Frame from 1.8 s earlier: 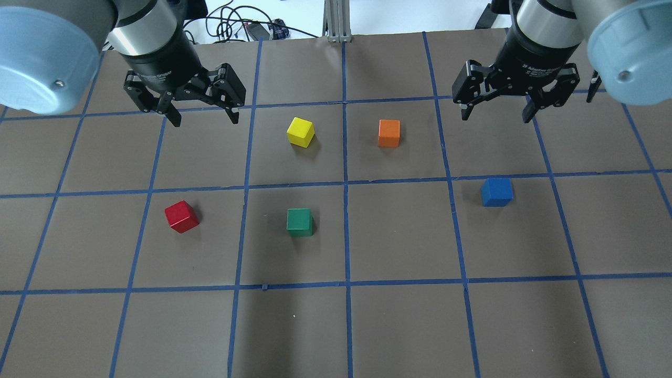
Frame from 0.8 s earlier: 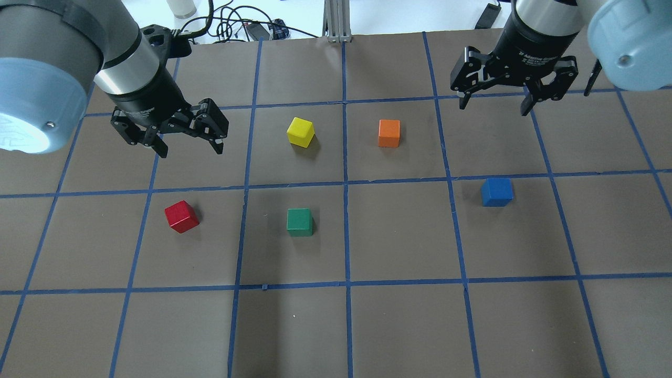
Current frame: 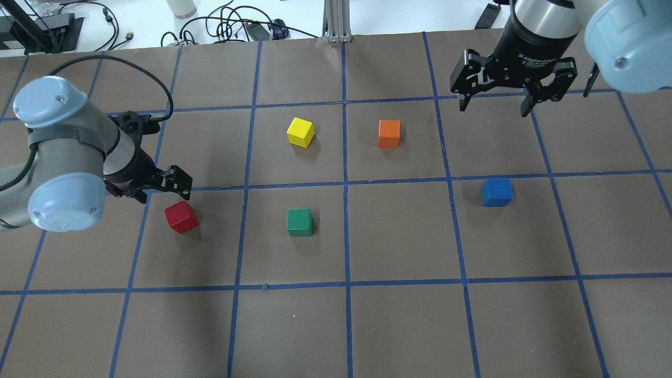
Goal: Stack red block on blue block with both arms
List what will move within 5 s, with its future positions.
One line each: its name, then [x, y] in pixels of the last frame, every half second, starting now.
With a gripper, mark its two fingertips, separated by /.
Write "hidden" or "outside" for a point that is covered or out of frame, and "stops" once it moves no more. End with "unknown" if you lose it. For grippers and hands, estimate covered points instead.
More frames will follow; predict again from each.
red block: [182, 216] [182, 216] [181, 215] [169, 189] [238, 170] [305, 157] [348, 174] [362, 194] [367, 200] stops
robot's left gripper: [147, 198]/[187, 194] [158, 220]/[196, 216] [166, 221]/[195, 217] [156, 194]/[179, 193] [205, 154]/[229, 153] [291, 161]/[315, 162] [336, 178]/[358, 180] [351, 194]/[373, 197] [339, 182]/[377, 189] [248, 123]/[291, 125] [154, 84]/[203, 79]
robot's right gripper: [464, 106]/[520, 112] [464, 105]/[519, 111] [464, 106]/[520, 112] [464, 107]/[520, 112] [465, 107]/[521, 113] [465, 108]/[521, 113] [465, 108]/[521, 114] [466, 108]/[523, 113] [467, 107]/[523, 113] [442, 127]/[495, 137] [393, 163]/[438, 180]

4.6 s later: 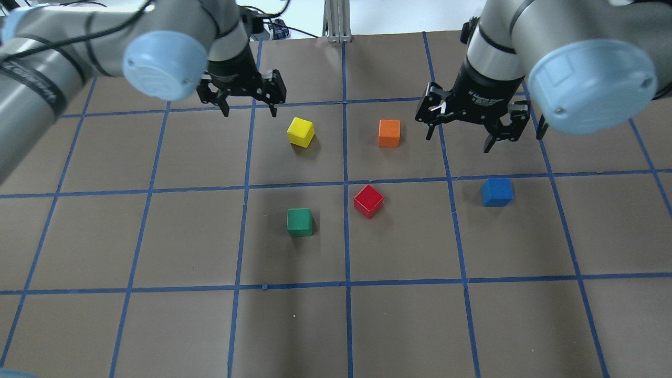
red block: [368, 201] [368, 201] [368, 201] [368, 201] [368, 202] [368, 203] [373, 198] [418, 179] [476, 171] [501, 173] [506, 177]
robot's left gripper: [229, 114]/[273, 114] [137, 79]/[187, 74] [144, 111]/[195, 105] [152, 129]/[203, 124] [153, 135]/[204, 130] [155, 138]/[205, 134] stops
robot's right gripper: [432, 135]/[484, 147] [386, 166]/[428, 184] [353, 182]/[389, 201] [354, 188]/[389, 207] [353, 188]/[385, 208] [356, 189]/[385, 207] [365, 189]/[384, 201] [406, 171]/[429, 180] [468, 164]/[494, 167] [492, 167]/[517, 172] [494, 172]/[519, 175]

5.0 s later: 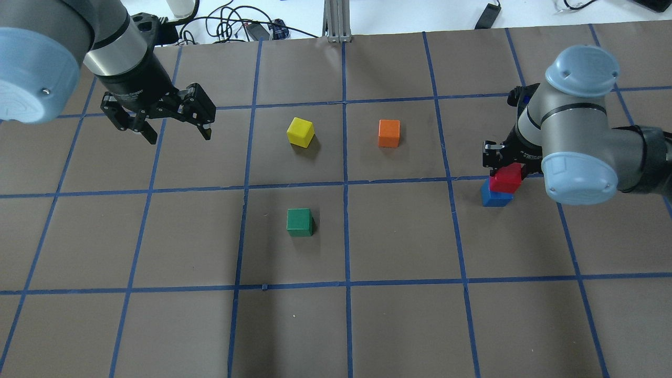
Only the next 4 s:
robot's right gripper: [494, 172]/[519, 175] [499, 172]/[525, 175] [494, 176]/[519, 178] [493, 178]/[518, 180] [494, 179]/[518, 181] [490, 179]/[523, 181] [500, 154]/[545, 154] [479, 116]/[531, 117] [465, 103]/[521, 105]

